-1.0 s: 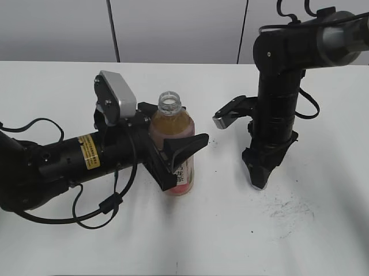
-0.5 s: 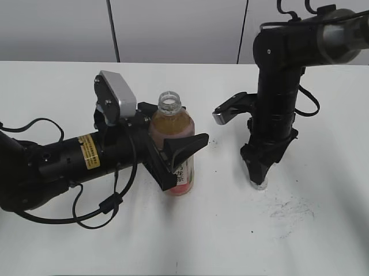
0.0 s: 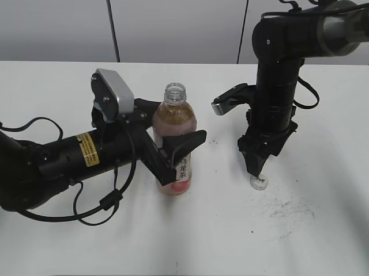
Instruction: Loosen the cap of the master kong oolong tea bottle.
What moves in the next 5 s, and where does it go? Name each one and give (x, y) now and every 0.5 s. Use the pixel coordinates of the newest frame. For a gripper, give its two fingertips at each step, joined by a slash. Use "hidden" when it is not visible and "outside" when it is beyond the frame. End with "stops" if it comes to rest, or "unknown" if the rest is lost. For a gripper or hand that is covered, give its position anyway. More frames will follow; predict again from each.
robot's left gripper: (186, 113)/(202, 133) (184, 111)/(202, 133) (178, 105)/(199, 126) (175, 88)/(197, 109) (170, 61)/(195, 82) (156, 39)/(184, 59) (99, 28)/(132, 43) (7, 81)/(46, 92) outside outside outside
robot's right gripper: (254, 174)/(270, 157) (254, 174)/(270, 157) (255, 174)/(270, 157) (255, 174)/(270, 157) (254, 174)/(270, 157) (255, 171)/(272, 155) (246, 145)/(266, 131) (244, 121)/(270, 110) (289, 122)/(319, 107) outside outside

